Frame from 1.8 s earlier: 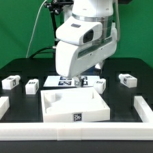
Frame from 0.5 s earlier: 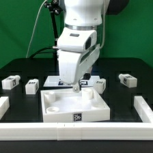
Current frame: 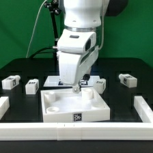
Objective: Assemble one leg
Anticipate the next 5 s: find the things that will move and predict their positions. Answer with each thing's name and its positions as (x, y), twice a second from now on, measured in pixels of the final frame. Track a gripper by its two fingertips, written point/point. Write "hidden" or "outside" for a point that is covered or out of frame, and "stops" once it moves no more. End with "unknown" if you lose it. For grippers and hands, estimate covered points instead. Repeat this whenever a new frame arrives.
white square tabletop: (74, 105) (74, 105) (74, 105) (74, 105) (74, 105) (74, 106) (75, 107) (75, 108) (99, 109) (110, 111) (110, 112)
gripper: (78, 92)/(84, 81) (81, 94)/(79, 84) (78, 94)/(73, 86) (75, 96)/(71, 88) (75, 100)/(72, 91) (74, 99)/(72, 94) (73, 97)/(73, 96) (73, 97)/(73, 96) (98, 98)/(97, 97) (110, 101)/(110, 100) (109, 101)/(108, 100)

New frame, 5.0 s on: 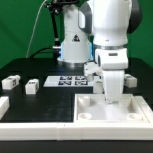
gripper: (109, 101)/(108, 100) (109, 104)/(107, 97) (110, 106)/(107, 96) (113, 93)/(111, 85) (111, 88)/(112, 80) (108, 86)/(119, 80) (120, 81)/(138, 79) (120, 80)/(137, 78) (121, 79)/(138, 77) (118, 79)/(134, 77) (117, 81)/(133, 80)

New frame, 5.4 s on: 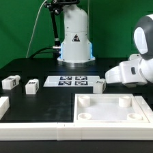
white table leg with tags: (128, 81) (125, 81) (123, 76) (121, 68) (121, 67) (123, 65) (124, 64) (126, 69) (128, 71) (132, 78) (137, 87)
gripper: (119, 81)/(131, 80) (121, 81)/(129, 80) (121, 81)/(128, 80) (117, 65)/(125, 65) (120, 70)/(128, 69) (115, 61)/(124, 60) (119, 63)/(128, 62) (118, 68)/(127, 66) (118, 71)/(127, 69) (126, 77)/(137, 75) (131, 85)/(142, 82)

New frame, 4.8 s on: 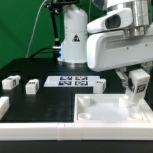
white table leg with tags: (137, 87) (138, 87) (136, 95) (138, 98) (138, 103) (136, 102) stops
gripper: (130, 85)/(142, 83) (130, 86)/(142, 83) (127, 95)/(139, 92) (131, 96)/(142, 94) (131, 102)/(142, 100) (124, 103)/(148, 98) (124, 103)/(148, 98) (121, 98)/(146, 93) (124, 99)/(148, 91) (130, 97)/(141, 94) (129, 97)/(142, 94)

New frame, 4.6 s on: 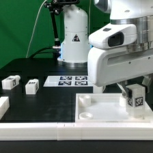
gripper: (130, 97)/(141, 94) (129, 97)/(142, 95) (129, 96)/(142, 97) (126, 94)/(149, 98) (124, 96)/outside (123, 100)/(148, 93) (129, 99)/(142, 95) (129, 98)/(143, 97) (129, 97)/(143, 99) (125, 96)/(147, 100) (120, 98)/(151, 98)

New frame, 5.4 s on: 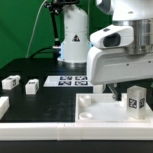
gripper: (121, 100)/(149, 96) (124, 101)/(144, 96) (129, 100)/(142, 98) (129, 99)/(143, 100) (129, 98)/(141, 101) (127, 97)/(144, 102) (123, 99)/outside (124, 101)/outside (127, 102)/(148, 98) (131, 101)/(143, 99) (130, 100)/(143, 101)

